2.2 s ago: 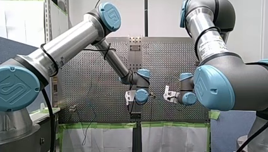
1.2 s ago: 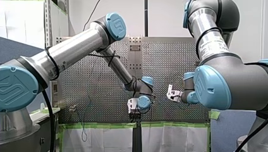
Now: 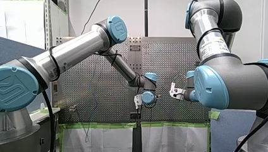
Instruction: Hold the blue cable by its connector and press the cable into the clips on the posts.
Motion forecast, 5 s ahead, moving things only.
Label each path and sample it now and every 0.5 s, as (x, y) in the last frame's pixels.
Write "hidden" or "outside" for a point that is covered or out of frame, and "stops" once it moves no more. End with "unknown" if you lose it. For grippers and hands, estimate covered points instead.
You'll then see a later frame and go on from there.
robot's left gripper: (154, 98) (153, 97) (150, 97) (149, 99) (150, 94) (148, 97) (147, 95) (146, 96) (145, 96) (143, 98) (147, 93)

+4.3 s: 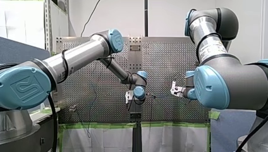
robot's left gripper: (143, 97) (146, 93) (148, 95) (150, 96) (158, 96) (157, 98) (156, 97) (155, 97) (155, 97) (155, 92) (153, 84)

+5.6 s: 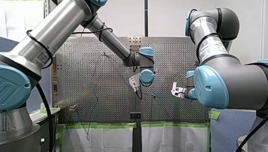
robot's left gripper: (149, 75) (145, 69) (140, 65) (134, 62) (128, 58) (125, 63) stops
robot's right gripper: (179, 94) (179, 94) (179, 94) (179, 94) (180, 95) (181, 88) (181, 77) stops

